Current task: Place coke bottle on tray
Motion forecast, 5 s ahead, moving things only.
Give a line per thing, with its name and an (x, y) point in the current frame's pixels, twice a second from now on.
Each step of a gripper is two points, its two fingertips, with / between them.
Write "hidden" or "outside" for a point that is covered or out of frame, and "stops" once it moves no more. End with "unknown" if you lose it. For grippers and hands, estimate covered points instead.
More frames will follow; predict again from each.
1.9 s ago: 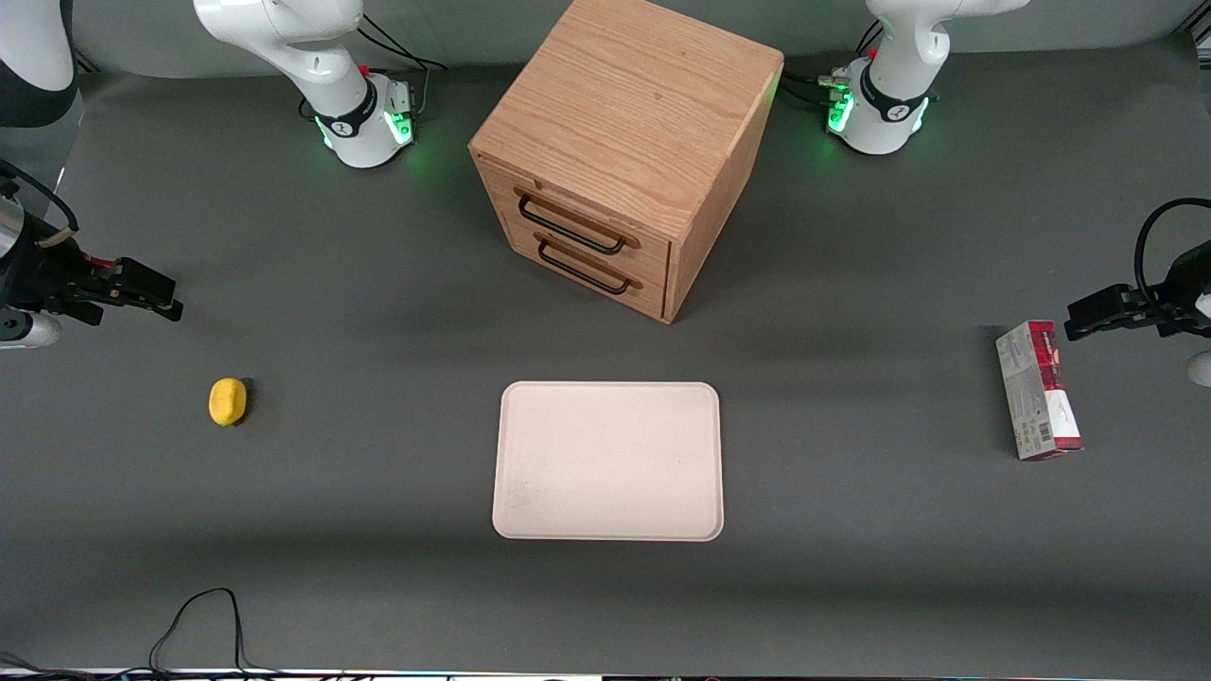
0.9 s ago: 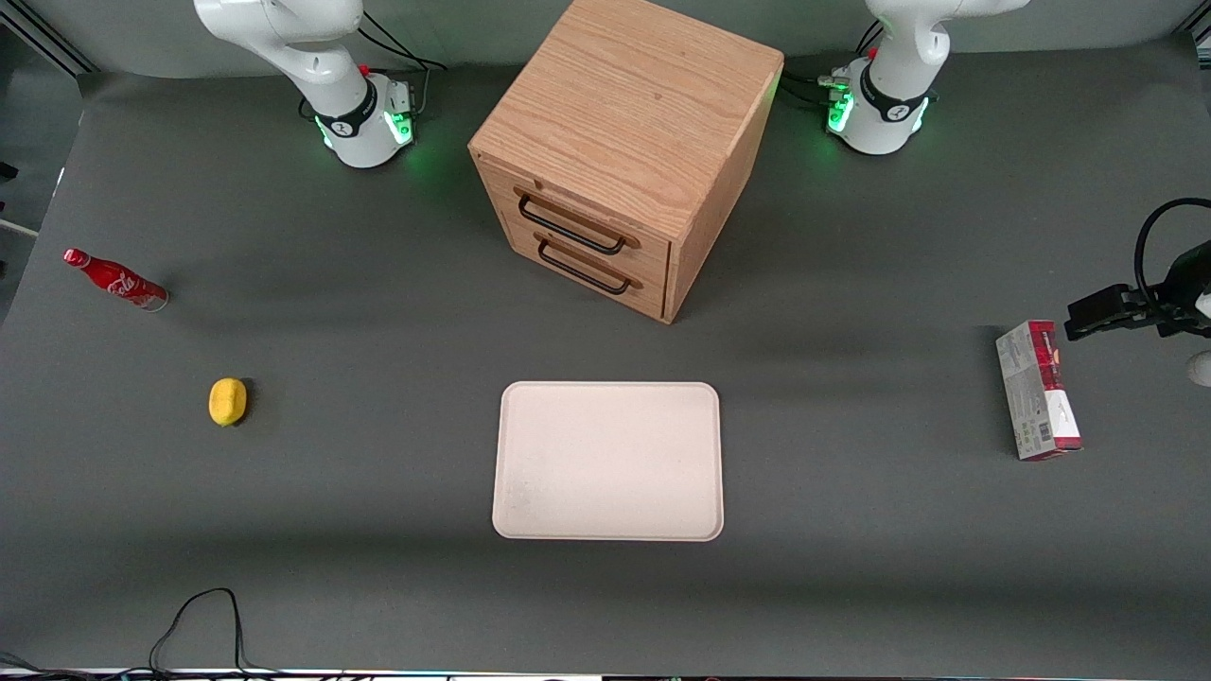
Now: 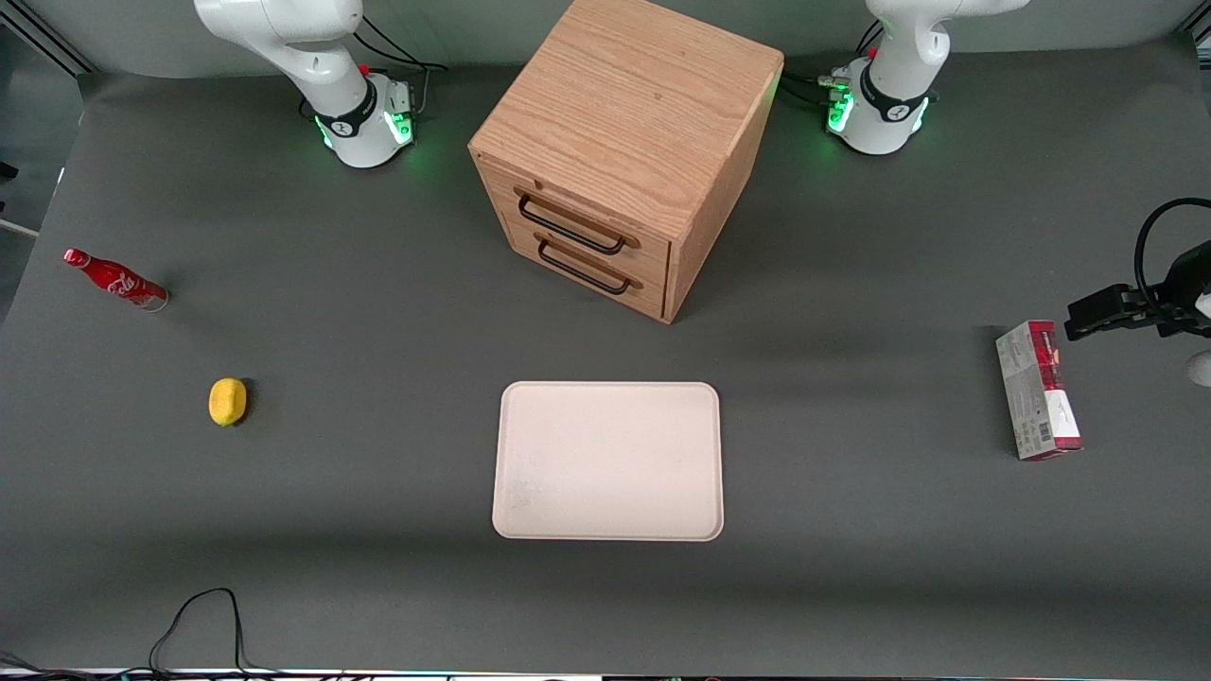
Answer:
gripper: outside outside (3, 213)/(58, 214) (33, 250)/(85, 247) (50, 259)/(100, 256) (60, 259)/(107, 256) (81, 262)/(99, 260) (82, 262)/(99, 260) (71, 268)/(88, 265) outside outside

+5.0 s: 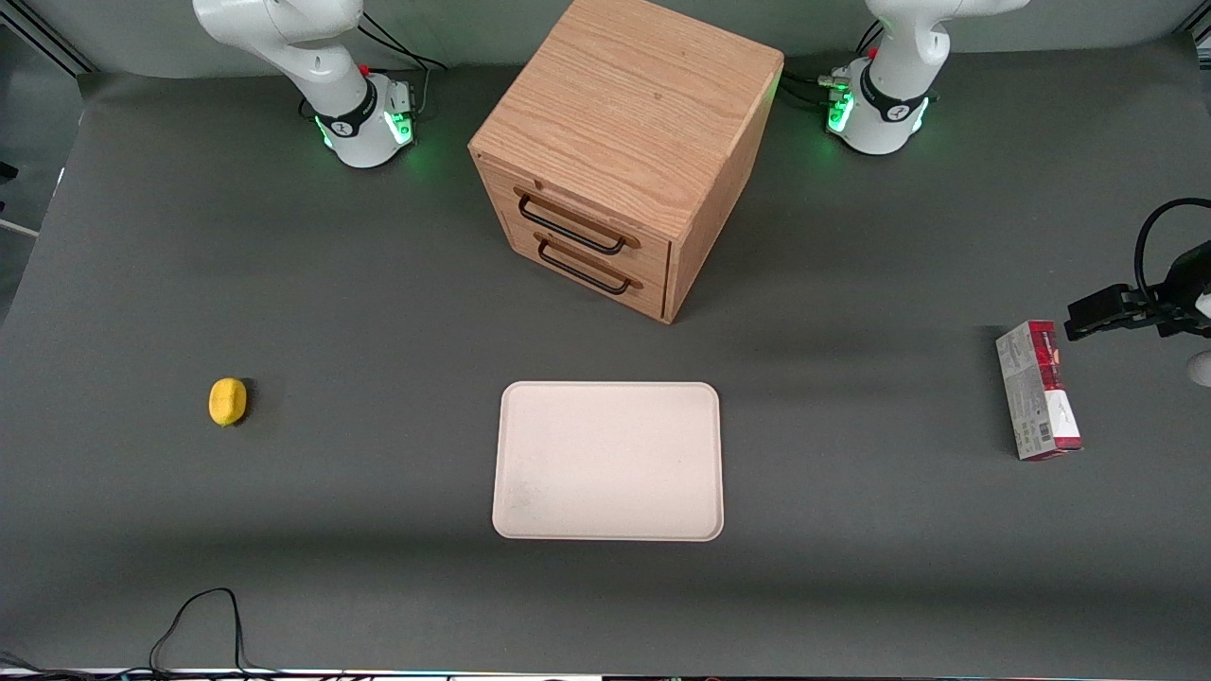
red coke bottle: hidden (87, 305) (306, 362) (407, 389) (483, 433) (514, 475) stops
gripper: outside outside/(9, 256) (257, 341)/(281, 328) (422, 351)/(445, 340) (449, 412)/(471, 401) (489, 461)/(508, 451) (496, 467)/(513, 457) (478, 476)/(525, 452) (432, 442)/(496, 410) (349, 326)/(426, 300) (182, 304)/(259, 293)

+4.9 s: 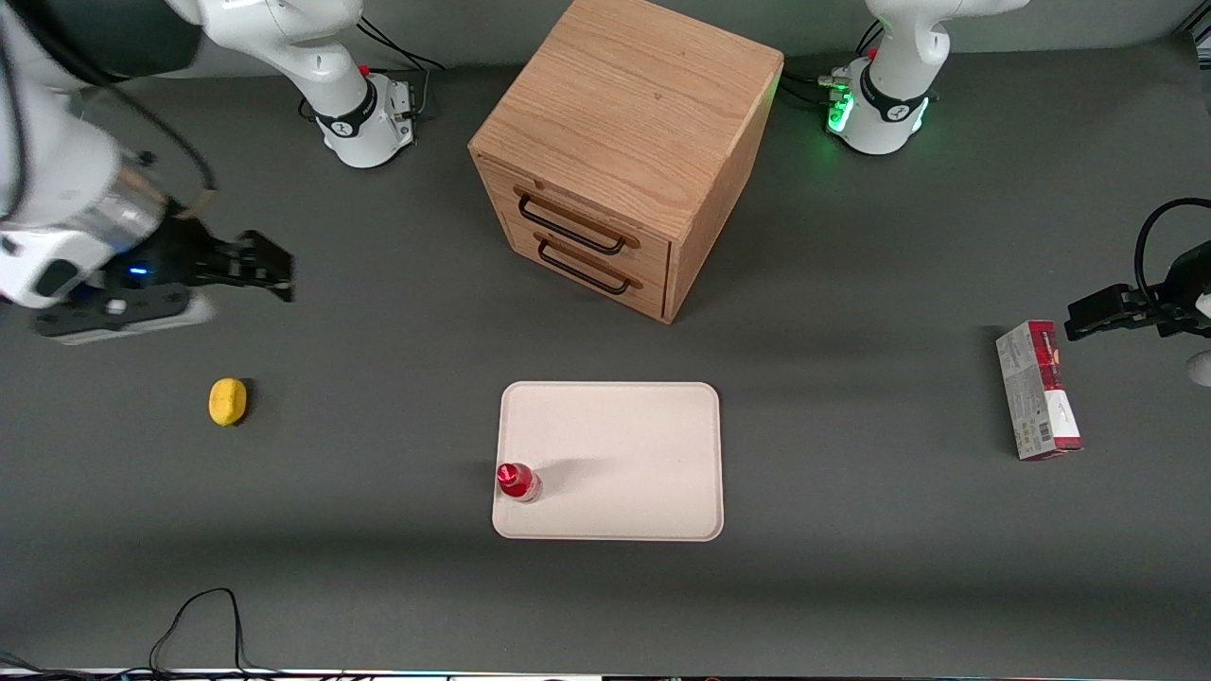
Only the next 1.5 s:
gripper: (211, 310)/(289, 295) (126, 304)/(201, 300) (106, 305)/(179, 305) (100, 304)/(173, 305)

